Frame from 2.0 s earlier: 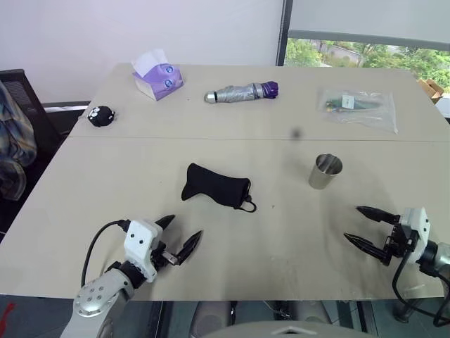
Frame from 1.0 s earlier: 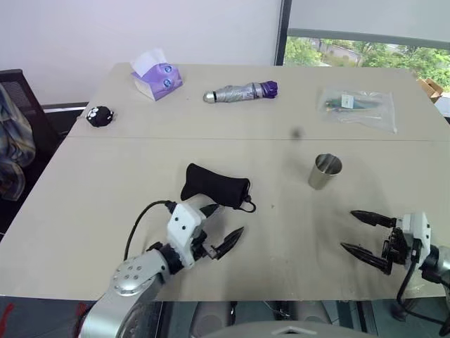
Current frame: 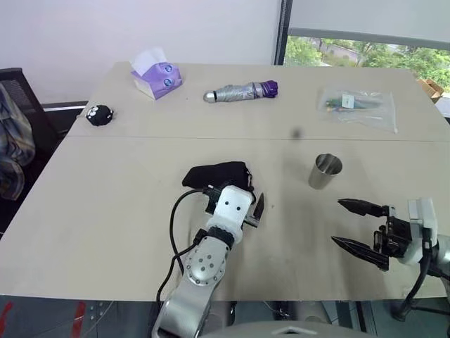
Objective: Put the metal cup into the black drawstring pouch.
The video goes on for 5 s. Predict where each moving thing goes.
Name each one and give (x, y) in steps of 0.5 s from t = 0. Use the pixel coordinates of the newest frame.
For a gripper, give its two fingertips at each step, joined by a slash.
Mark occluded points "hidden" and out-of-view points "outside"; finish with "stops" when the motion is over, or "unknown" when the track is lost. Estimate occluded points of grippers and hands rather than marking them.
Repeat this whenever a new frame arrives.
black drawstring pouch: (218, 177) (217, 179) (215, 182) (207, 179) (202, 172) (202, 172) (202, 166) (209, 149) (233, 143) (256, 137) (255, 134)
metal cup: (326, 171) (326, 171) (326, 171) (326, 171) (326, 171) (326, 171) (326, 171) (325, 167) (310, 146) (287, 132) (278, 136)
left gripper: (231, 180)/(263, 192) (227, 169)/(258, 182) (222, 158)/(253, 173) (202, 173)/(231, 187) (188, 168)/(219, 187) (194, 177)/(214, 189) (198, 172)/(204, 175) (196, 144)/(201, 146) (228, 137)/(232, 140) (262, 126)/(266, 130) (266, 131)/(270, 135)
right gripper: (337, 201)/(330, 237) (336, 198)/(329, 234) (335, 195)/(328, 231) (335, 194)/(329, 229) (333, 195)/(325, 229) (331, 195)/(323, 230) (333, 185)/(321, 218) (329, 146)/(313, 178) (312, 135)/(300, 158) (288, 129)/(278, 145) (280, 131)/(270, 145)

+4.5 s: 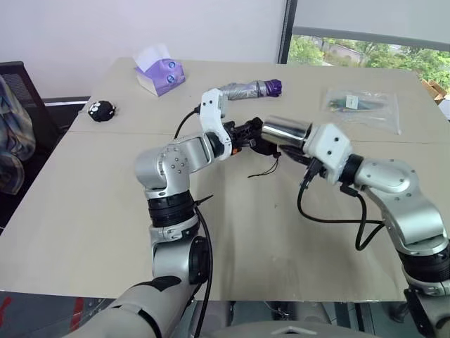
black drawstring pouch: (256, 137) (255, 134) (255, 131) (254, 113) (250, 111) (248, 125) (249, 125) (253, 119) (251, 134) (252, 130) (255, 127)
metal cup: (287, 132) (278, 136) (270, 139) (268, 127) (267, 125) (260, 128) hidden hidden (257, 136) (258, 131) (261, 128)
left gripper: (262, 126)/(266, 130) (266, 131)/(270, 135) (270, 136)/(274, 140) (268, 130)/(273, 133) (263, 126)/(267, 129) (266, 127)/(270, 130) (269, 128)/(273, 131) (271, 130)/(275, 134) (252, 115)/(257, 119) (251, 111)/(255, 114) (255, 108)/(259, 111)
right gripper: (288, 129)/(278, 145) (280, 131)/(270, 145) (272, 133)/(261, 146) (274, 123)/(262, 136) (273, 122)/(262, 136) (264, 129)/(255, 140) (263, 129)/(255, 141) (271, 123)/(261, 137) (260, 120)/(252, 146) (292, 133)/(274, 154) (285, 153)/(269, 162)

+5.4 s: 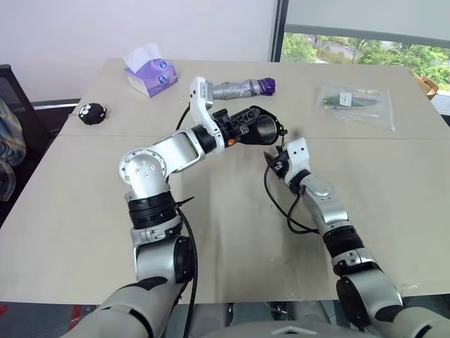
black drawstring pouch: (255, 127) (252, 128) (279, 128) (289, 132) (236, 146) (261, 143) (272, 140) (274, 144) (274, 150) (269, 155) (274, 185)
left gripper: (255, 108)/(259, 111) (252, 109)/(256, 113) (259, 102)/(275, 103) (269, 88)/(290, 96) (269, 72)/(293, 91) (272, 94)/(283, 102) (271, 106)/(276, 110) (271, 116)/(276, 120) (274, 127)/(278, 130) (258, 134)/(269, 141) (219, 172)/(231, 181)
right gripper: (277, 146)/(264, 151) (295, 135)/(291, 137) (310, 52)/(305, 55) (300, 23)/(296, 27) (273, 34)/(268, 39) (269, 35)/(264, 40) (259, 23)/(254, 29) (255, 8)/(250, 11) (256, 0)/(251, 0) (265, 7)/(259, 13) (290, 107)/(287, 116)

